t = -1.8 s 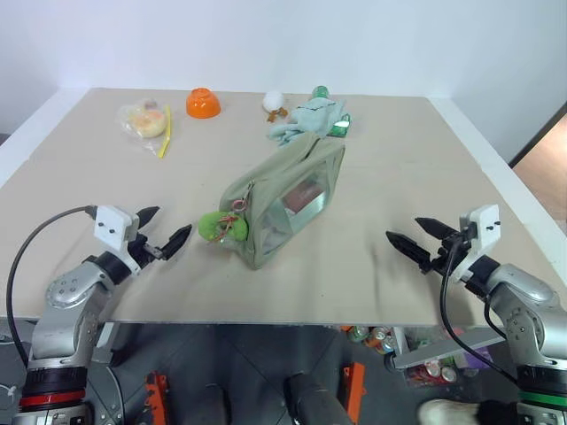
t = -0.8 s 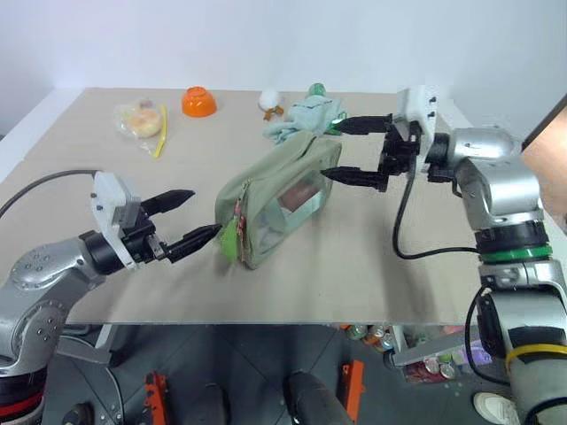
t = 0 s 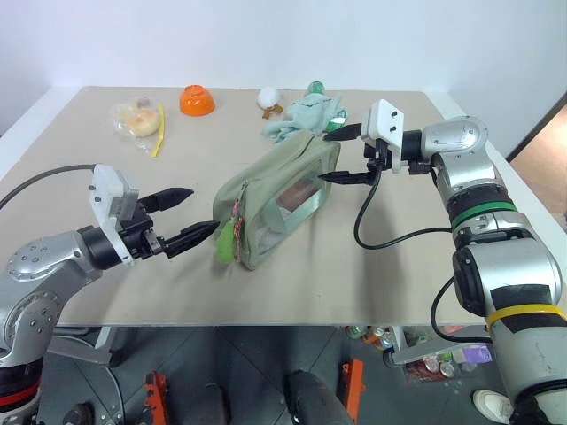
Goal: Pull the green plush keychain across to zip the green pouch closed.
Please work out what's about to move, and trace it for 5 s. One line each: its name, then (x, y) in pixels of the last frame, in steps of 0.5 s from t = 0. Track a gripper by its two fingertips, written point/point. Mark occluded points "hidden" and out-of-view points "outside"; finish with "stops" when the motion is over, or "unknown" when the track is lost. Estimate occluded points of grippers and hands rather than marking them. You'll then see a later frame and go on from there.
green pouch with clear window: (277, 197) (275, 197) (274, 187) (292, 189) (308, 198) (312, 200) stops
green plush keychain: (227, 242) (226, 239) (194, 183) (209, 183) (226, 181) (230, 176) stops
left gripper: (194, 191)/(220, 223) (197, 178)/(224, 207) (185, 166)/(214, 193) (184, 164)/(213, 191) (192, 163)/(219, 191) (214, 175)/(236, 207) (229, 182)/(248, 218) (216, 172)/(238, 205) (194, 162)/(222, 185) (196, 168)/(224, 181) (198, 175)/(226, 176)
right gripper: (323, 137)/(318, 176) (319, 149)/(318, 162) (319, 150)/(317, 160) (339, 159)/(337, 168) (352, 178)/(350, 187) (356, 184)/(353, 193) (365, 168)/(357, 187) (381, 154)/(363, 186) (400, 173)/(375, 200) (395, 183)/(374, 201) (390, 193)/(373, 201)

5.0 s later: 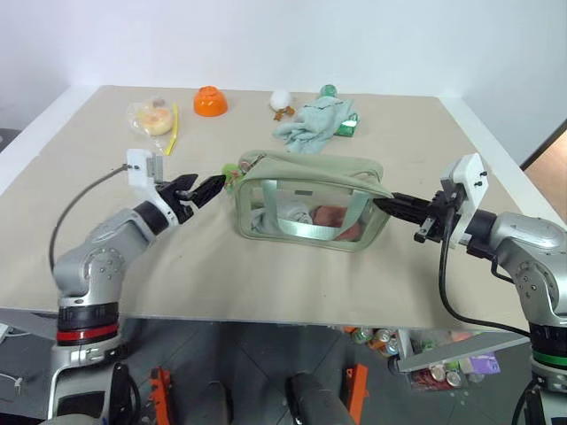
green plush keychain: (234, 178) (235, 177) (236, 174) (235, 170) (252, 147) (292, 132) (311, 154) stops
left gripper: (198, 175)/(226, 176) (213, 182)/(237, 181) (221, 176)/(237, 177) (227, 168)/(234, 170) (244, 141)/(249, 144) (285, 123)/(289, 128) (299, 139)/(307, 160) (263, 141)/(283, 178) (238, 165)/(262, 193) (248, 175)/(265, 191) (248, 178)/(261, 187)
right gripper: (390, 193)/(373, 201) (391, 194)/(374, 202) (393, 195)/(376, 203) (393, 197)/(377, 205) (394, 196)/(377, 204) (395, 197)/(378, 205) (394, 197)/(378, 205) (394, 195)/(377, 203) (395, 193)/(377, 202) (394, 196)/(377, 204) (400, 136)/(381, 151)

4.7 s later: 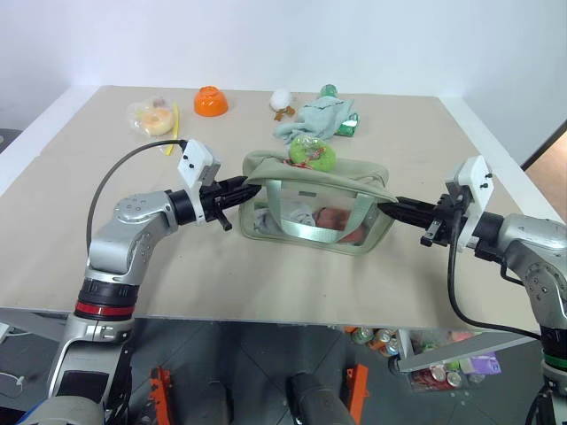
green pouch with clear window: (317, 203) (316, 203) (325, 203) (329, 204) (333, 203) (336, 202) (337, 202) (341, 195) (333, 201) stops
green plush keychain: (312, 154) (311, 154) (320, 153) (332, 152) (373, 155) (428, 160) (463, 179) (485, 182) (445, 186) (434, 186) (435, 187)
left gripper: (248, 178)/(261, 187) (248, 179)/(261, 188) (252, 184)/(265, 193) (252, 186)/(265, 194) (254, 188)/(264, 195) (255, 190)/(261, 196) (254, 191)/(260, 197) (253, 191)/(258, 197) (245, 178)/(258, 193) (256, 174)/(276, 201) (267, 173)/(280, 185)
right gripper: (394, 197)/(377, 205) (404, 95)/(383, 115) (346, 123)/(328, 142) (336, 142)/(327, 151) (377, 148)/(369, 154) (433, 153)/(424, 158) (467, 174)/(458, 178) (490, 177)/(481, 181) (451, 180)/(442, 185) (440, 179)/(431, 184) (440, 180)/(431, 184)

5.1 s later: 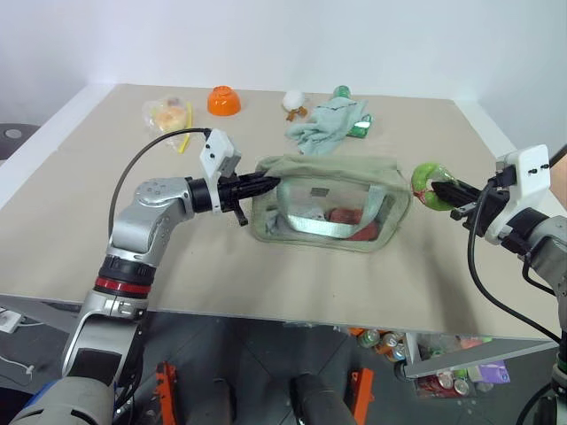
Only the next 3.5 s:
green pouch with clear window: (330, 203) (329, 209) (326, 209) (325, 211) (328, 215) stops
green plush keychain: (435, 187) (446, 202) (463, 181) (467, 176) (444, 213) (421, 249) (404, 242) (398, 245)
left gripper: (268, 173)/(280, 181) (265, 180)/(276, 187) (261, 182)/(273, 189) (260, 183)/(272, 190) (262, 185)/(273, 192) (264, 186)/(275, 194) (263, 185)/(271, 196) (233, 163)/(255, 188)
right gripper: (440, 180)/(431, 184) (449, 197)/(440, 201) (469, 176)/(461, 181) (476, 169)/(468, 173) (451, 207)/(444, 211) (427, 244)/(420, 248) (434, 217)/(413, 227) (440, 210)/(411, 230)

